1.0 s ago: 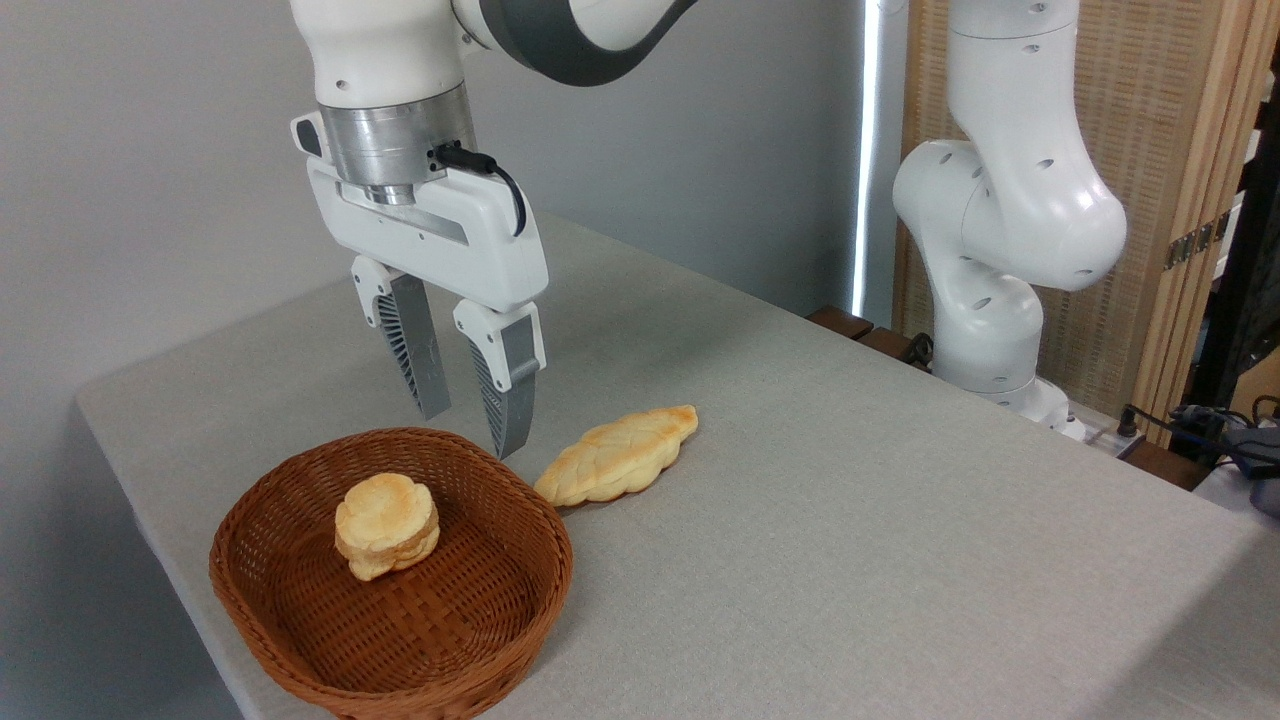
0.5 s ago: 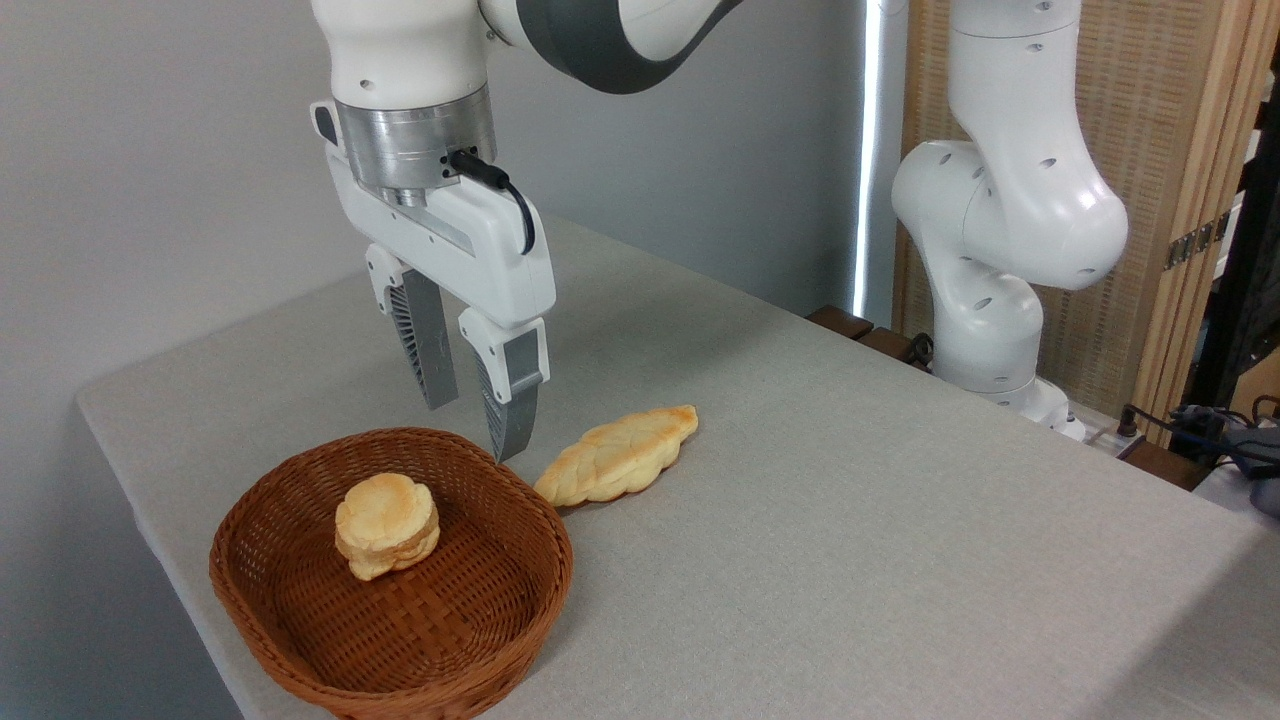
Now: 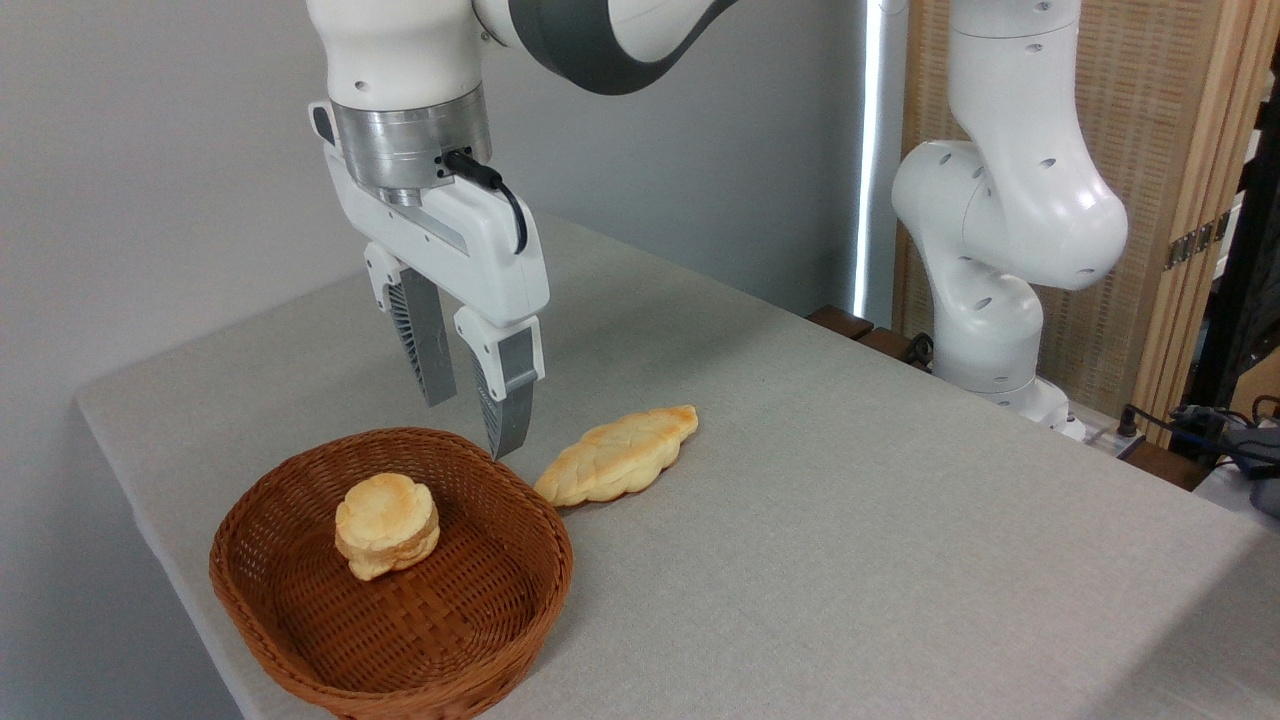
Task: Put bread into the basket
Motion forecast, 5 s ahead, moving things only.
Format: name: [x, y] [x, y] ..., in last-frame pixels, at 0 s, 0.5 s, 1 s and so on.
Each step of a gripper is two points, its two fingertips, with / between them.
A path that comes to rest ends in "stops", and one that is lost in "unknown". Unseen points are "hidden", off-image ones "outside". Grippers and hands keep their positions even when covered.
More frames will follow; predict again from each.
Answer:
robot gripper: [438, 402]/[504, 454] [466, 418]/[528, 468] [554, 392]/[608, 440] [562, 420]/[608, 470] [571, 433]/[616, 480] [581, 446]/[625, 490] [578, 444]/[620, 490] [577, 444]/[618, 490] [576, 445]/[618, 492] [579, 449]/[614, 489] [571, 437]/[599, 469]

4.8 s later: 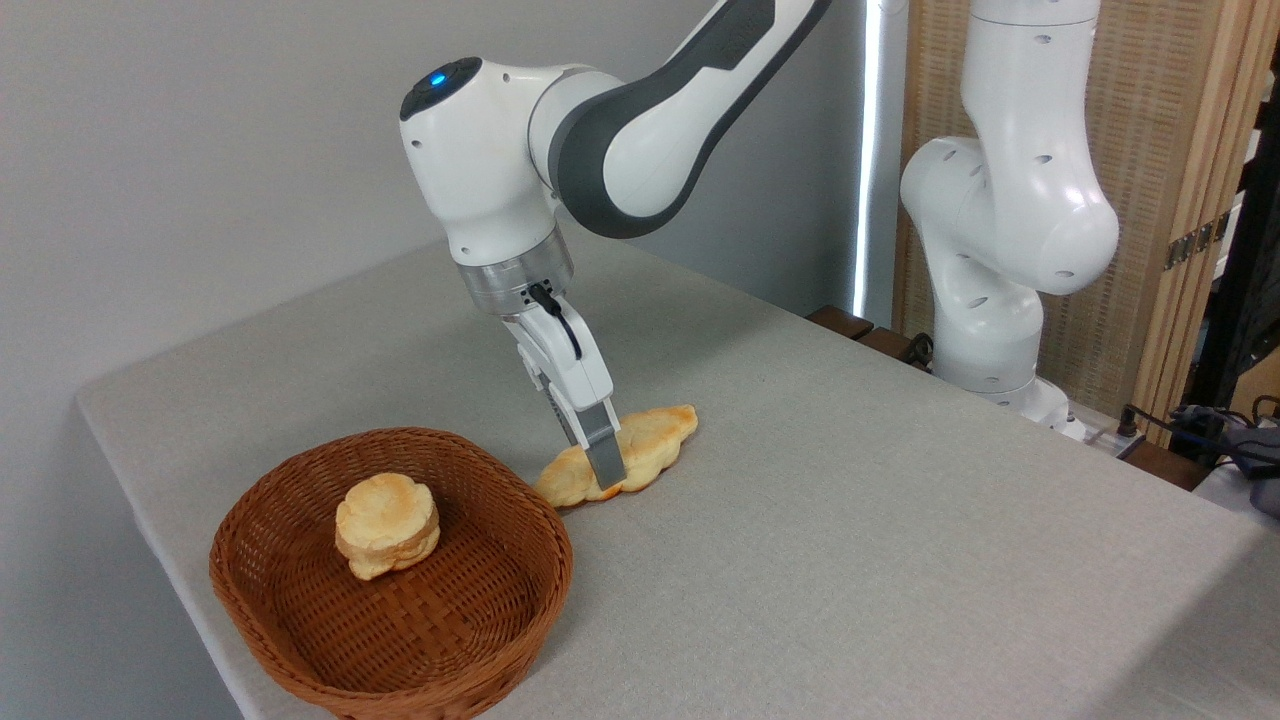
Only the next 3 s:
long golden twisted bread: [616, 454] [588, 420] [543, 395] [436, 431] [373, 528] [378, 590] [378, 604]
robot gripper: [582, 452]/[610, 484] [555, 414]/[582, 446] [512, 386]/[538, 419] [405, 416]/[436, 453] [340, 511]/[375, 552] [340, 510]/[388, 568] [418, 446]/[476, 498]

